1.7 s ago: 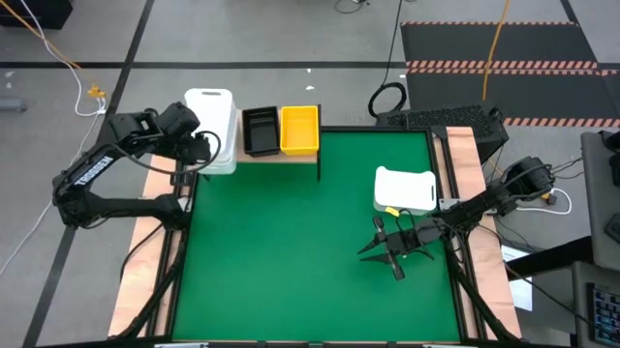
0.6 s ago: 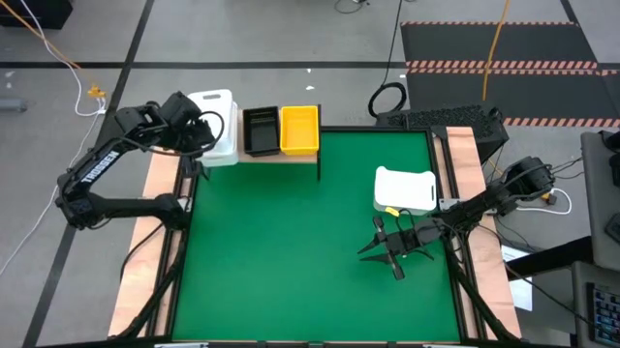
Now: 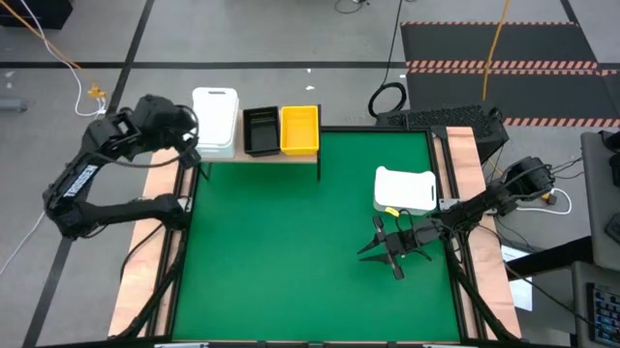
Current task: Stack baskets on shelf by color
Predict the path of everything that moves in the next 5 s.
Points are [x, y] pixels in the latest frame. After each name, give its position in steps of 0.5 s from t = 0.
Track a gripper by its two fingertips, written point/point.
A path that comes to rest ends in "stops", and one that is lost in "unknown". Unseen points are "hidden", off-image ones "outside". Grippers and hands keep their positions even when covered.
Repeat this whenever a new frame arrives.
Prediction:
white plastic basket: [405, 190] [405, 190] [405, 190] [406, 187] [403, 197] [382, 227] [354, 243] [346, 249] [336, 247] [326, 244] [301, 239]
robot's left gripper: [191, 125]/[199, 137] [199, 138]/[204, 143] [243, 176]/[245, 178] [261, 212]/[262, 214] [269, 230]/[270, 232] [276, 243]/[276, 245] [304, 262]/[303, 267] [321, 269]/[317, 282] [326, 258]/[323, 268] [319, 266]/[319, 266] [282, 277]/[282, 277]
robot's right gripper: [358, 258]/[357, 253] [359, 252]/[357, 246] [376, 215]/[376, 210] [382, 213]/[385, 204] [382, 213]/[384, 207] [371, 242]/[371, 242] [356, 269]/[356, 269] [346, 287]/[341, 281] [360, 289]/[353, 280] stops

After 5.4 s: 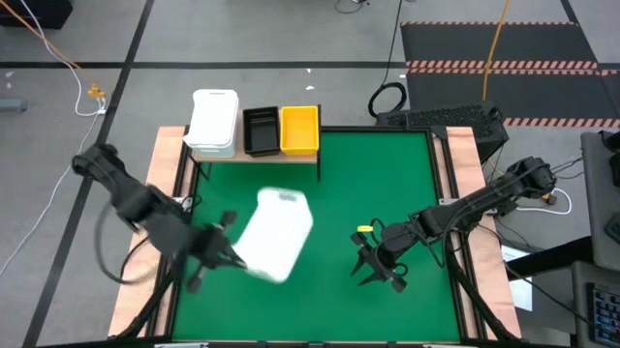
white plastic basket: [272, 234] [230, 142] [207, 114] [191, 104] [198, 107] [211, 114] [211, 114] [211, 117] stops
robot's left gripper: [248, 268]/[248, 268] [222, 175]/[222, 175] [207, 138]/[207, 138] [190, 138]/[190, 138] [202, 141]/[202, 141] [210, 143]/[210, 143] [208, 144]/[208, 145] [206, 146]/[206, 146] [205, 142]/[205, 143] [194, 127]/[198, 135] [191, 118]/[200, 132]
robot's right gripper: [358, 285]/[351, 277] [357, 284]/[350, 276] [354, 279]/[347, 270] [354, 279]/[348, 270] [352, 277]/[347, 268] [354, 277]/[348, 268] [356, 276]/[351, 268] [355, 277]/[349, 268] [355, 277]/[349, 268] [354, 277]/[348, 268] [346, 266]/[341, 257]

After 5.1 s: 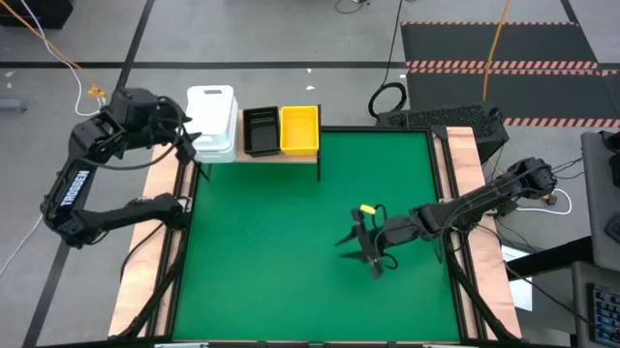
robot's left gripper: [192, 119]/[202, 132] [239, 149]/[240, 157] [262, 194]/[261, 194] [258, 195]/[258, 195] [245, 188]/[245, 189] [241, 182]/[241, 182] [240, 184]/[240, 184] [246, 202]/[246, 203] stops
robot's right gripper: [339, 258]/[336, 248] [331, 227]/[331, 218] [378, 217]/[378, 216] [380, 220]/[380, 220] [387, 214]/[387, 214] [383, 199]/[383, 199] [387, 199]/[387, 199] stops

